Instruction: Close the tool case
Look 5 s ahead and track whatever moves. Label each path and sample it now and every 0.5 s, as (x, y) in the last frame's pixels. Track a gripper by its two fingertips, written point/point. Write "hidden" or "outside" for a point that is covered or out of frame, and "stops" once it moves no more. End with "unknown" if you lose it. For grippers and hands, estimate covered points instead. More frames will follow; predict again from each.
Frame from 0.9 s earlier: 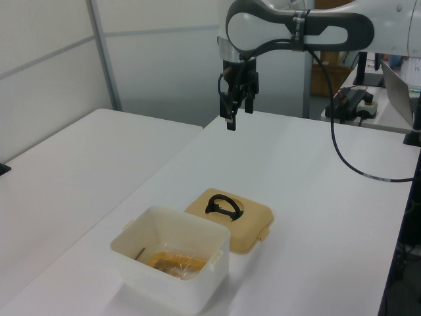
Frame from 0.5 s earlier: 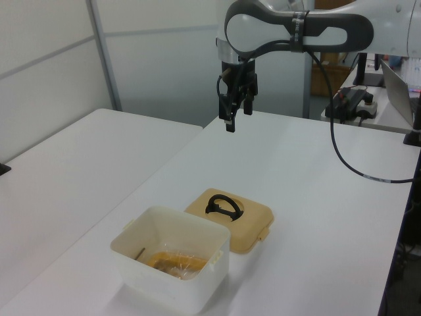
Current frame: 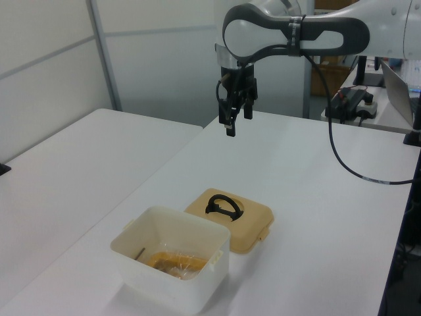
tan lid with black handle: (228, 219) (228, 219) (228, 219) (228, 219) (228, 219) (227, 219) (226, 219) (233, 193) (225, 174) (206, 184) (188, 211)
gripper: (248, 119)/(232, 135) (246, 139)/(230, 155) (234, 163)/(219, 180) (227, 184)/(212, 202) (228, 192)/(214, 209) (228, 198)/(219, 209) (225, 203)/(224, 205) (236, 176)/(234, 178) (231, 153)/(229, 155) (208, 164)/(206, 166) (188, 188)/(186, 190)

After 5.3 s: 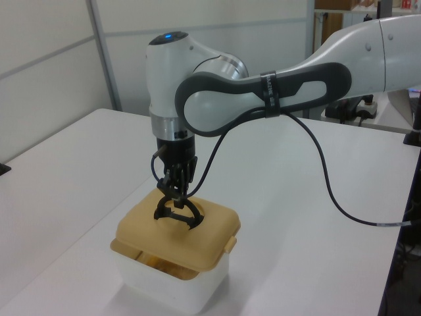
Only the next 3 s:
tan lid with black handle: (178, 226) (180, 231) (185, 233) (192, 236) stops
gripper: (182, 202)/(180, 204) (182, 209)/(180, 211) (180, 204)/(172, 210) (185, 194)/(164, 212) (188, 188)/(164, 208) (209, 169)/(188, 190) (236, 141)/(216, 160)

